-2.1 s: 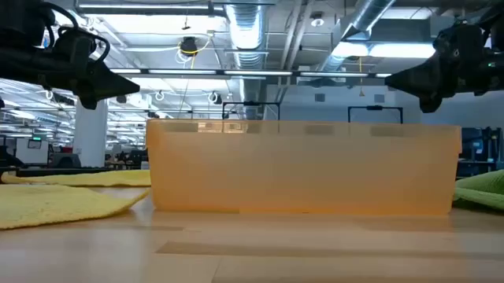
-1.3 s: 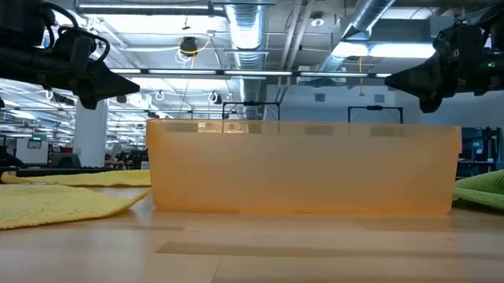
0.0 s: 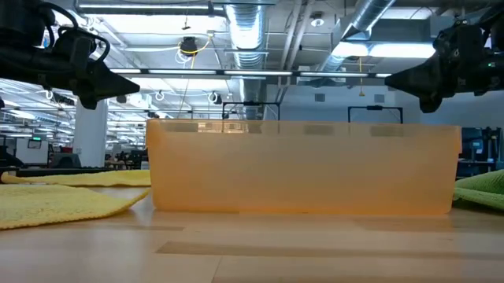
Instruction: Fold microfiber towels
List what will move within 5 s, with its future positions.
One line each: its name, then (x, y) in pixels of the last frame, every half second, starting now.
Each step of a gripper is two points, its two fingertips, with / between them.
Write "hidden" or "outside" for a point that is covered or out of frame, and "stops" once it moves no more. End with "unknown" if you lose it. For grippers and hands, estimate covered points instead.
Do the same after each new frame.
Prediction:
robot's left gripper: (141, 90)/(141, 90) (143, 68)/(143, 68) (147, 47)/(147, 47) (177, 62)/(177, 62) (185, 64)/(185, 64) (185, 67)/(185, 67) (190, 105)/(190, 105) (208, 104)/(208, 104) stops
robot's right gripper: (385, 82)/(384, 84) (384, 81)/(384, 83) (393, 28)/(392, 31) (383, 28)/(383, 32) (374, 23)/(375, 27) (352, 64)/(352, 65) (330, 99)/(330, 100) (315, 128)/(322, 133) (321, 148)/(332, 152) (327, 172)/(337, 174) (330, 171)/(339, 172)

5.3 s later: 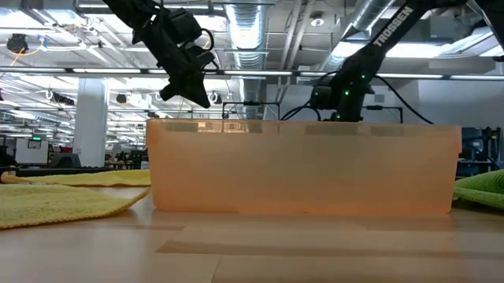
robot's left gripper: (209, 107)/(209, 107) (209, 107)/(209, 107) (209, 107)/(209, 107) (209, 107)/(209, 107) (209, 107)/(209, 107) (208, 108)/(208, 108) (203, 115)/(203, 115) (202, 120)/(209, 115) (220, 150)/(226, 143) (220, 171)/(228, 165) (219, 176)/(227, 172)
robot's right gripper: (330, 171)/(339, 172) (330, 171)/(338, 172) (332, 176)/(340, 177) (329, 175)/(337, 175) (331, 187)/(338, 187) (327, 176)/(327, 176) (302, 159)/(302, 159) (292, 142)/(293, 142) (287, 130)/(287, 130) (281, 119)/(281, 119) (280, 118)/(280, 118)

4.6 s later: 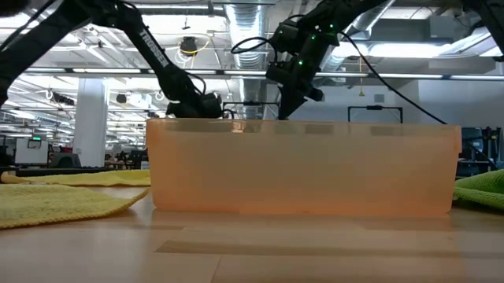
yellow microfiber towel: (91, 178) (91, 178) (91, 178) (91, 178) (91, 178) (91, 178) (91, 178) (91, 178) (96, 178) (102, 178) (107, 178)
robot's left gripper: (220, 175)/(228, 169) (220, 177)/(228, 172) (221, 176)/(230, 172) (226, 175)/(234, 172) (226, 176)/(234, 173) (225, 178)/(233, 175) (227, 179)/(234, 177) (228, 179)/(228, 179) (220, 165)/(220, 165) (225, 152)/(225, 152) (233, 148)/(233, 148)
robot's right gripper: (281, 119)/(281, 119) (280, 118)/(280, 118) (279, 118)/(279, 118) (279, 118)/(279, 118) (280, 118)/(280, 118) (281, 119)/(281, 119) (281, 119)/(281, 119) (281, 119)/(281, 119) (292, 124)/(292, 124) (307, 127)/(307, 127) (323, 114)/(323, 114)

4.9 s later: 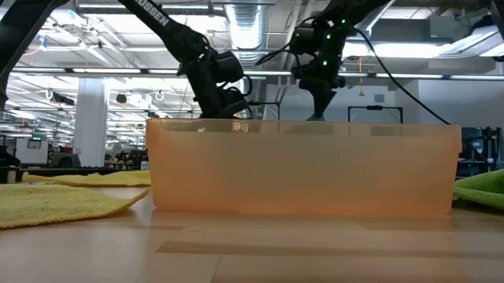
robot's left gripper: (232, 148)/(232, 148) (232, 145)/(232, 145) (227, 148)/(227, 148) (222, 151)/(222, 151) (219, 153)/(220, 152) (218, 154)/(222, 151) (226, 144)/(231, 138) (218, 166)/(225, 160) (220, 176)/(227, 170) (221, 179)/(228, 174) (235, 164)/(235, 164)
robot's right gripper: (318, 116)/(318, 116) (331, 117)/(331, 117) (335, 121)/(335, 121) (351, 136)/(351, 136) (350, 136)/(349, 137) (346, 136)/(345, 137) (342, 136)/(342, 138) (334, 135)/(335, 137) stops

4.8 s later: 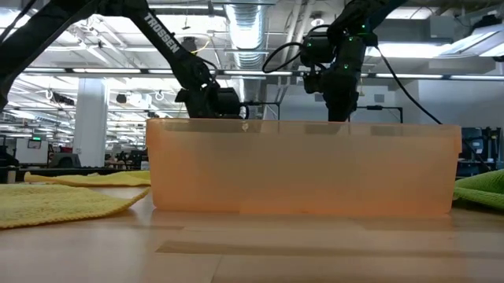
yellow microfiber towel: (109, 178) (121, 178) (133, 178) (142, 178) stops
robot's left gripper: (225, 174)/(225, 174) (244, 146)/(245, 146) (255, 142)/(255, 142) (250, 145)/(250, 145) (249, 145)/(249, 145) (249, 145)/(249, 145) (249, 145)/(249, 145) (249, 145)/(249, 145) (254, 144)/(254, 144) (259, 143)/(259, 143) (260, 142)/(260, 142)
robot's right gripper: (331, 133)/(332, 136) (332, 134)/(332, 136) (328, 133)/(328, 135) (316, 137)/(317, 139) (316, 156)/(317, 157) (324, 173)/(325, 173) (331, 179)/(333, 178) (346, 184)/(347, 184) (358, 187)/(359, 186) (374, 189)/(375, 189) (380, 184)/(381, 184)

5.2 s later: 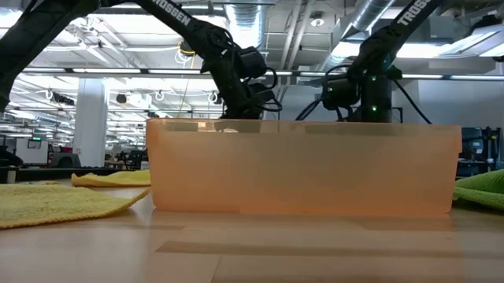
robot's left gripper: (259, 143)/(259, 143) (260, 143)/(260, 143) (277, 136)/(277, 136) (294, 124)/(294, 124) (298, 123)/(298, 123) (274, 136)/(274, 136) (270, 138)/(270, 138) stops
robot's right gripper: (375, 179)/(376, 179) (352, 141)/(355, 143) (349, 109)/(353, 112) (353, 101)/(356, 104) (357, 97)/(358, 100) (357, 100)/(357, 103) (355, 145)/(358, 148) (363, 172)/(368, 174) (364, 185)/(369, 186) (366, 173)/(366, 173) (356, 163)/(356, 163)

